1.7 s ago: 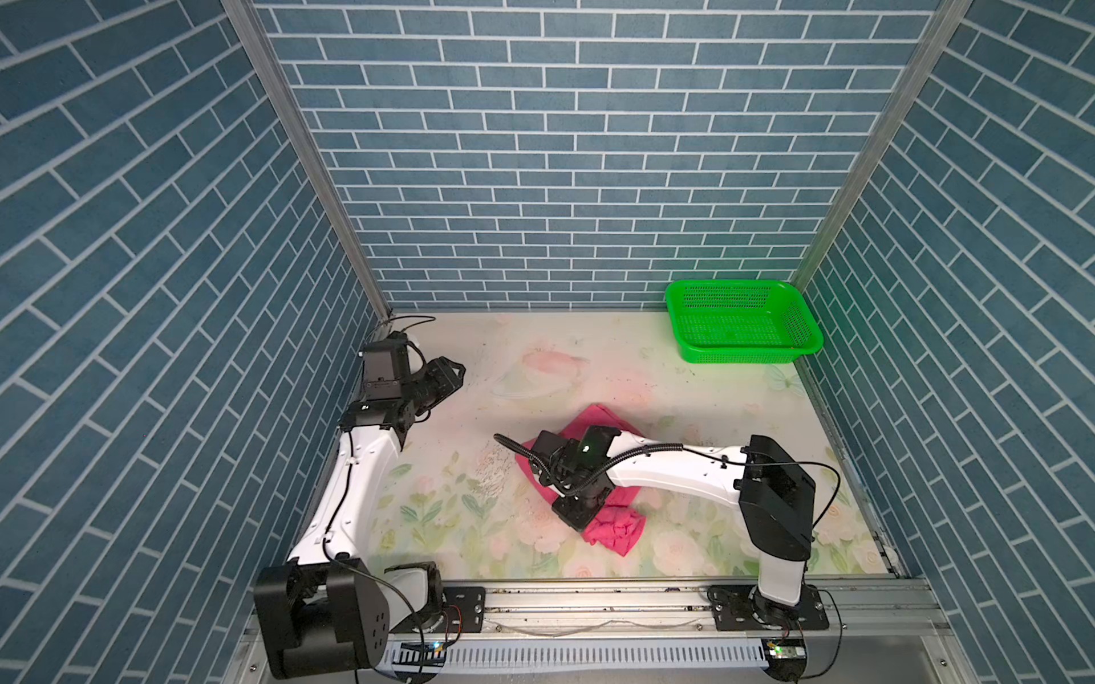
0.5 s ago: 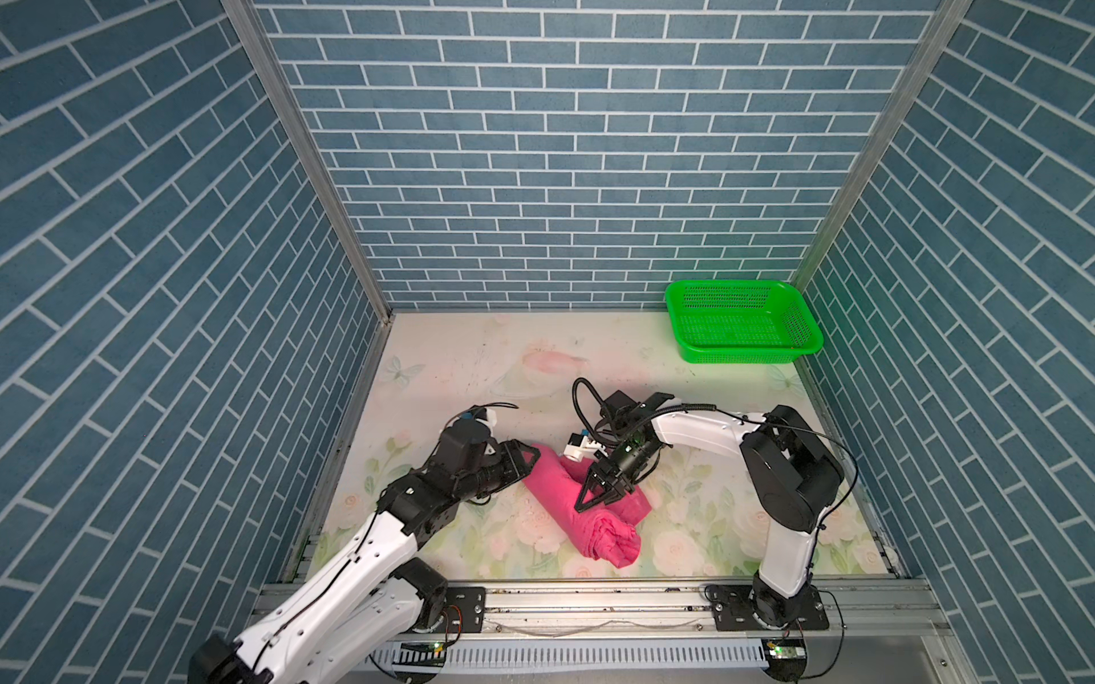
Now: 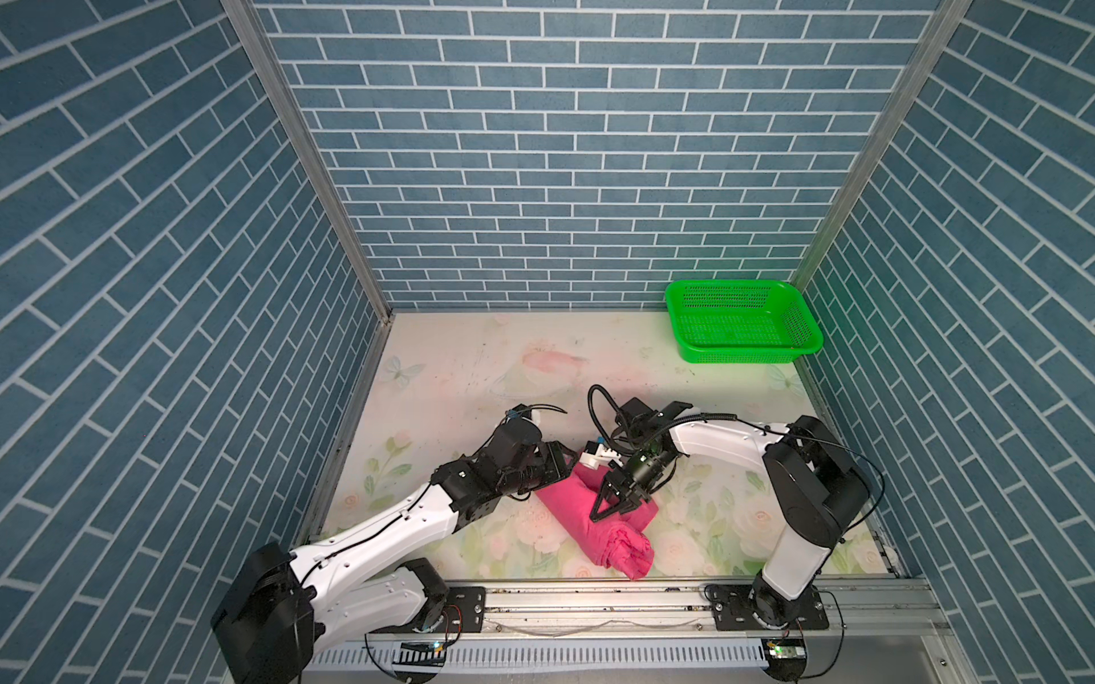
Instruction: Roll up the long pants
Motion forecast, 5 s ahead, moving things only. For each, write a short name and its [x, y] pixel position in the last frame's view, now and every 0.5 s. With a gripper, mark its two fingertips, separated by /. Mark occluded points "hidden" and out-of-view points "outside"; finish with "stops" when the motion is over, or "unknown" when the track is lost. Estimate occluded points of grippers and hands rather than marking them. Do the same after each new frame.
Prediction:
pink long pants: [600, 516] [606, 514] [612, 511] [622, 507] [633, 495] [631, 495] [631, 500] [640, 491] [651, 479] [662, 468] [634, 446]
robot's left gripper: [561, 464]/[578, 457] [560, 454]/[578, 448] [562, 488]/[579, 483] [600, 471]/[617, 468] [636, 454]/[652, 453] [625, 460]/[640, 459] [624, 470]/[642, 469] [629, 501]/[648, 503] [635, 504]/[654, 506] [635, 481]/[650, 483] [584, 429]/[601, 430]
robot's right gripper: [594, 519]/[596, 521] [605, 519]/[608, 521] [615, 519]/[619, 521] [648, 488]/[674, 479] [678, 503]/[701, 497] [685, 508]/[694, 508] [662, 490]/[671, 490] [607, 440]/[613, 441] [628, 389]/[653, 387] [726, 448]/[756, 450] [701, 477]/[731, 470]

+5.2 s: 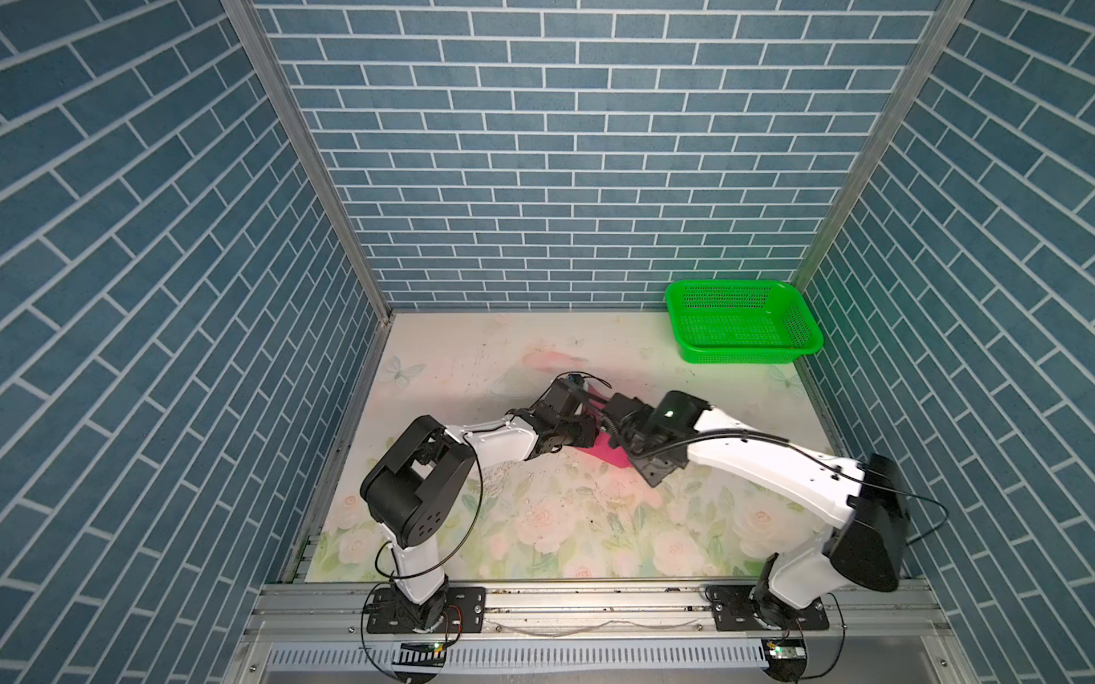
pink long pants: [619, 436] [608, 427] [599, 422] [600, 428] [601, 431] [602, 426] [599, 422] [595, 415] [597, 410] [607, 398] [614, 395]
robot's left gripper: [579, 430]/[596, 432] [537, 434]/[555, 432] [542, 408]/[560, 406] [550, 410]/[567, 408] [553, 404]/[570, 402] [547, 407]/[563, 405] [546, 404]/[562, 402] [526, 392]/[542, 388] [508, 388]/[525, 383] [508, 399]/[524, 394] [506, 404]/[522, 399]
robot's right gripper: [655, 467]/[678, 446] [640, 452]/[657, 427] [617, 456]/[627, 440] [621, 427]/[630, 419] [623, 430]/[630, 424] [623, 426]/[643, 413] [601, 460]/[619, 435] [610, 482]/[624, 454] [598, 472]/[612, 440] [620, 436]/[634, 410] [627, 414]/[630, 409]

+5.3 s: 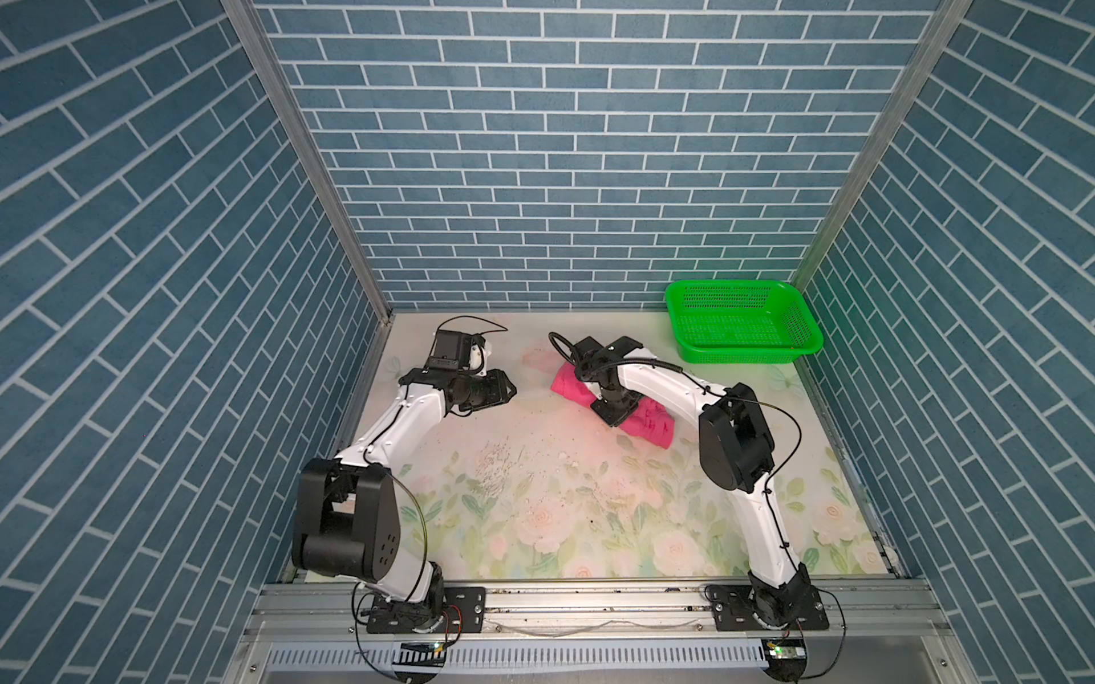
pink long pants: [613, 405] [577, 443] [565, 422] [610, 328] [672, 259] [746, 318] [744, 318] [739, 325] stops
robot's left gripper: [500, 395]/[516, 390] [498, 397]/[515, 392] [496, 393]/[512, 389] [497, 395]/[513, 390] [497, 397]/[513, 392] [497, 400]/[513, 395] [497, 402]/[513, 397] [497, 404]/[513, 399] [462, 381]/[489, 375] [410, 446]/[455, 437] [409, 413]/[453, 403]
robot's right gripper: [616, 419]/[621, 415] [584, 460]/[589, 459] [575, 432]/[580, 434] [609, 350]/[613, 355] [652, 245]/[653, 251] [733, 308]/[733, 314] [730, 306]/[728, 312] [736, 288]/[724, 321] [739, 270]/[753, 303] [724, 418]/[763, 429] [723, 412]/[763, 417]

